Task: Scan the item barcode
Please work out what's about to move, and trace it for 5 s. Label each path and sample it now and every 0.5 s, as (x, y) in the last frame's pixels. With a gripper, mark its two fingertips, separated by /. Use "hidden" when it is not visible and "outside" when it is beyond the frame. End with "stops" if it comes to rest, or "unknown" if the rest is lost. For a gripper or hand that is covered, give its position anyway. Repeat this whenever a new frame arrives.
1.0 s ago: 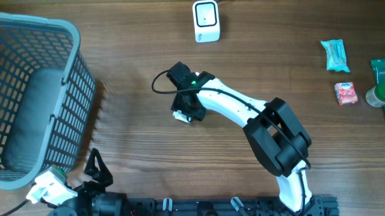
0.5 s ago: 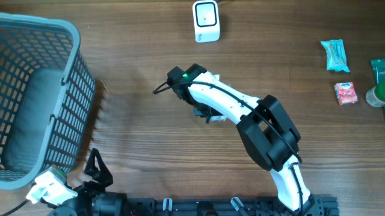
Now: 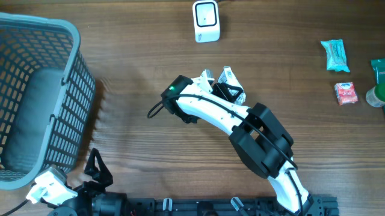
white crinkled packet: (232, 85) (226, 68) (205, 65) (176, 60) (213, 28) (306, 17) (352, 51) (359, 59) stops
robot's right gripper: (236, 97)/(241, 90) (237, 72)/(242, 66) (185, 88)/(194, 83) (179, 50)/(187, 53) (193, 36)/(194, 38) outside (356, 40)/(369, 62) (301, 55)/(335, 64) (297, 72)/(338, 66) (276, 111)/(310, 101) (273, 111)/(303, 109)

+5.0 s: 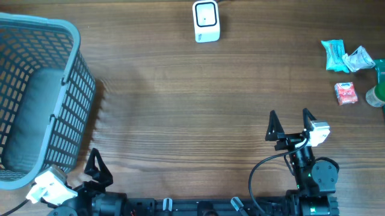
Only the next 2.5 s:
robot's left gripper: (62, 168)/(94, 151) (61, 163)/(92, 146) (91, 115)/(123, 111) (103, 114)/(135, 115) stops

